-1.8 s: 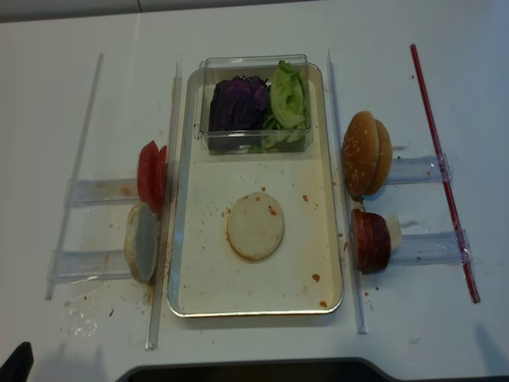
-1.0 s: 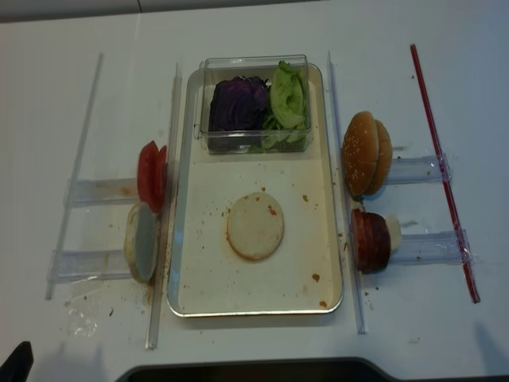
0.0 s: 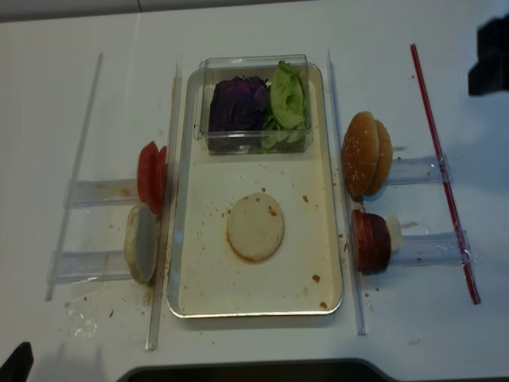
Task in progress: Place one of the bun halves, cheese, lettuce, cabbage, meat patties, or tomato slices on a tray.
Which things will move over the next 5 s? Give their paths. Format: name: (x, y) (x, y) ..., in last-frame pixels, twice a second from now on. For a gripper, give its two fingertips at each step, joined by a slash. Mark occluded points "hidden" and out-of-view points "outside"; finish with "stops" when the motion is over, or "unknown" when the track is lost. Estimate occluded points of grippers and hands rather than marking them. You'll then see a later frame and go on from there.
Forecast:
green lettuce leaf: (287, 95) (287, 95) (287, 95) (287, 95) (287, 95) (287, 97) (288, 99) (287, 99) (287, 83) (290, 71) (294, 72)
right gripper: (472, 95)/(507, 97) (413, 48)/(452, 51) (336, 22)/(375, 24) (289, 60)/(324, 63) (266, 91)/(297, 95) (268, 100)/(298, 105) (273, 105)/(296, 109) (278, 109)/(289, 112) (280, 94)/(284, 95) (281, 83)/(286, 83) (284, 83)/(289, 84)

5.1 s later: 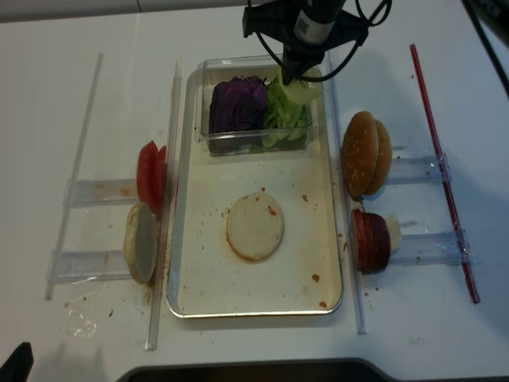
green lettuce leaf: (295, 72) (278, 134) (262, 196) (258, 215) stops
right gripper: (285, 84)/(289, 84) (267, 148)/(272, 149) (250, 213)/(255, 214) (245, 229)/(253, 229) (237, 223)/(272, 217) (254, 183)/(296, 178) (277, 138)/(321, 135) (302, 93)/(349, 92) (385, 61)/(433, 65) (445, 61)/(494, 67) (459, 93)/(499, 96)

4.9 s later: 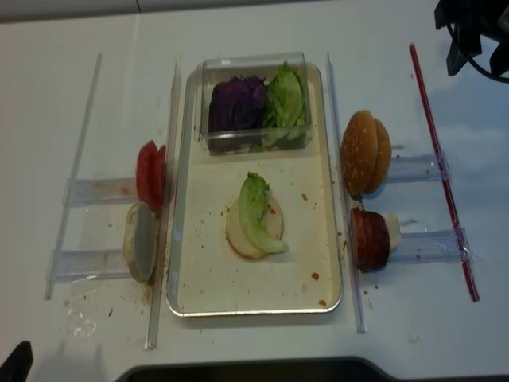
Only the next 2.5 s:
right gripper: (451, 75)/(496, 78) (483, 150)/(507, 154) outside outside outside outside

